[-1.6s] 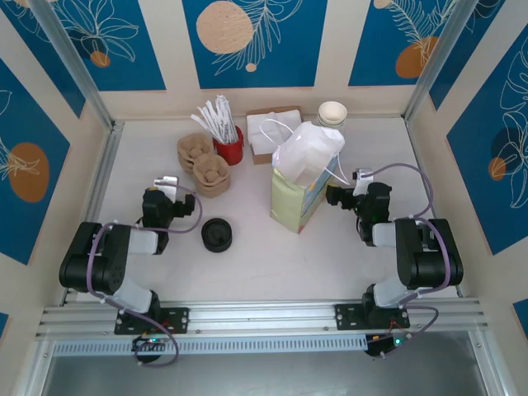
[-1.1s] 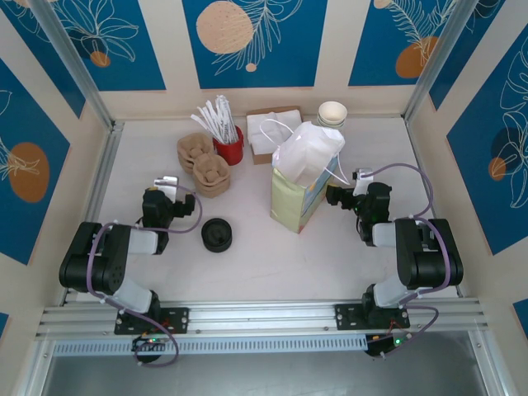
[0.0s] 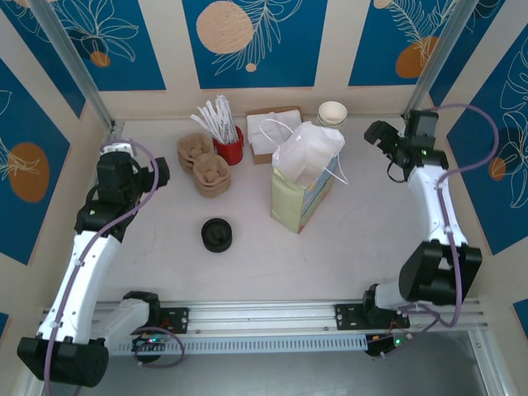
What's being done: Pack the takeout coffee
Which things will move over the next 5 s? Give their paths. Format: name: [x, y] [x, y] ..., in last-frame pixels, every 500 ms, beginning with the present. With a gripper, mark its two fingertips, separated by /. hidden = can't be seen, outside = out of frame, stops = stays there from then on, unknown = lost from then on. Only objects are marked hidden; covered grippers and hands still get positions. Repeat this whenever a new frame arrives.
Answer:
green paper cup: [331, 118] [331, 118] [331, 118] [331, 118] [331, 118] [330, 117] [331, 108] [344, 108] [370, 138] [372, 176] [337, 225]
robot's left gripper: [124, 172]/[158, 163] [133, 197]/[165, 189] [136, 198]/[168, 190] [135, 199]/[168, 191] [134, 200]/[167, 192] [134, 201]/[167, 194] [133, 203]/[166, 195] [132, 203]/[166, 195] [132, 202]/[165, 194] [148, 223]/[176, 213] [160, 238]/[185, 227]
robot's right gripper: [373, 133]/[396, 150] [348, 116]/[363, 126] [342, 112]/[350, 118] [341, 111]/[347, 115] [343, 112]/[350, 115] [342, 115]/[346, 117] [345, 110]/[346, 110] [356, 84]/[356, 85] [404, 101]/[404, 102] [396, 183]/[396, 184] [357, 227]/[358, 227]

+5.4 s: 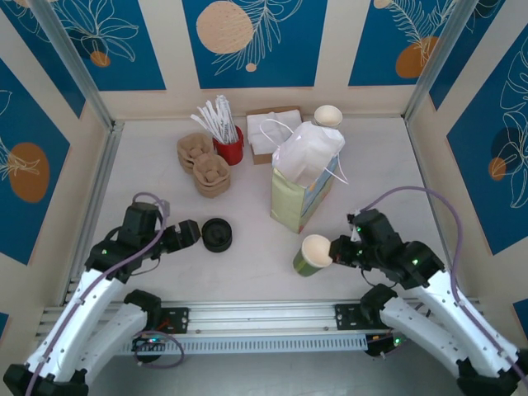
green paper cup: [313, 255] [291, 263] [276, 260] [266, 258] stops
black plastic lid: [216, 234] [216, 234] [216, 234] [216, 234] [216, 234] [217, 234] [217, 233] [218, 232] [224, 229] [234, 225] [246, 226]
robot's left gripper: [173, 239]/[197, 231] [183, 239]/[208, 232] [190, 237]/[209, 232] [196, 235]/[209, 232] [200, 236]/[207, 235] [202, 236]/[207, 235] [202, 233]/[207, 232] [203, 233]/[206, 232] [203, 229]/[206, 228] [214, 224]/[217, 224] [240, 225]/[243, 226]
robot's right gripper: [331, 249]/[332, 249] [298, 256]/[299, 256] [283, 251]/[284, 251] [282, 250]/[283, 250] [281, 249]/[282, 249] [277, 248]/[283, 247] [272, 240]/[283, 239] [276, 234]/[287, 234] [278, 232]/[288, 232] [269, 233]/[279, 234] [266, 233]/[277, 233]

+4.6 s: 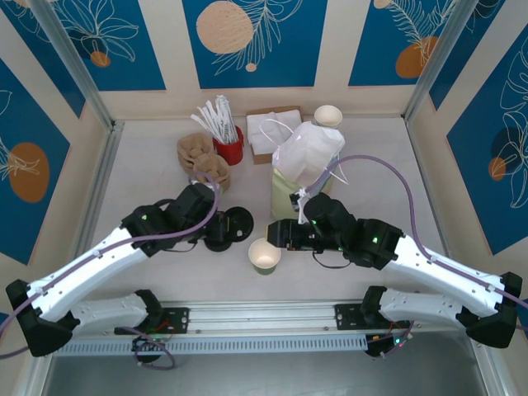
black plastic lid: [236, 224] [249, 226] [262, 229] [267, 229] [274, 227] [285, 235] [293, 243] [295, 247] [296, 247] [297, 247] [292, 237]
robot's left gripper: [221, 223]/[224, 223] [241, 225]/[244, 225] [247, 224]/[249, 225] [252, 223]/[255, 224] [251, 218]/[262, 223] [249, 209]/[262, 227] [269, 229]/[272, 256] [284, 240]/[282, 267] [284, 243]/[283, 260] [285, 250]/[285, 256] [284, 242]/[284, 246]
robot's right gripper: [267, 233]/[277, 233] [267, 233]/[278, 233] [271, 232]/[282, 232] [275, 230]/[282, 230] [284, 228]/[287, 228] [294, 235]/[297, 235] [306, 246]/[308, 247] [306, 250]/[308, 251] [306, 251]/[308, 251] [305, 245]/[312, 248] [313, 235]/[323, 240]

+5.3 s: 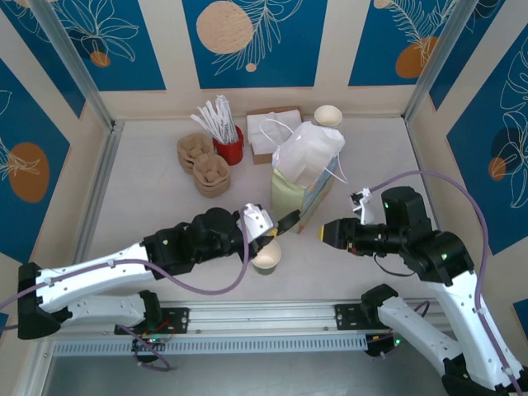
black plastic lid: [285, 223] [260, 219] [258, 230] [257, 241] [258, 245] [259, 247] [260, 249] [261, 249] [262, 250] stops
robot's left gripper: [273, 227]/[274, 229] [249, 223]/[250, 223] [243, 233]/[244, 233] [246, 242]/[246, 242] [248, 244]/[249, 244] [248, 246]/[252, 245] [246, 247]/[252, 246] [246, 248]/[253, 247] [246, 250]/[254, 249] [249, 251]/[258, 251] [246, 252]/[257, 253]
robot's right gripper: [318, 233]/[328, 236] [312, 237]/[319, 240] [306, 238]/[311, 243] [299, 239]/[305, 245] [290, 243]/[297, 249] [286, 247]/[294, 253] [282, 249]/[289, 254] [279, 251]/[287, 256] stops

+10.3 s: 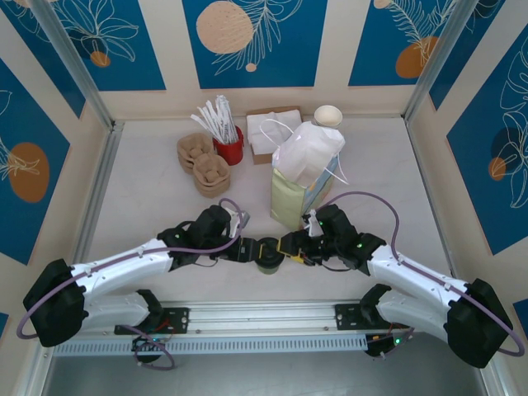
green paper cup: [268, 256] [268, 256] [269, 256] [270, 256] [271, 256] [268, 255] [263, 253] [261, 252] stops
black plastic lid: [269, 252] [269, 252] [269, 252] [271, 252] [271, 252] [268, 251] [263, 249] [261, 248] stops
robot's left gripper: [248, 250]/[260, 252] [248, 250]/[260, 252] [248, 250]/[260, 252] [246, 248]/[259, 250] [239, 243]/[253, 245] [233, 242]/[248, 244] [230, 241]/[245, 243] [217, 234]/[236, 236] [194, 205]/[214, 200] [189, 181]/[204, 172] [190, 180]/[203, 172]
robot's right gripper: [279, 248]/[288, 253] [278, 248]/[287, 254] [279, 249]/[288, 256] [281, 251]/[292, 259] [279, 253]/[290, 261] [271, 255]/[282, 262] [264, 252]/[275, 259] [262, 249]/[274, 256] [270, 248]/[283, 254] [289, 243]/[301, 249] [301, 240]/[311, 247]

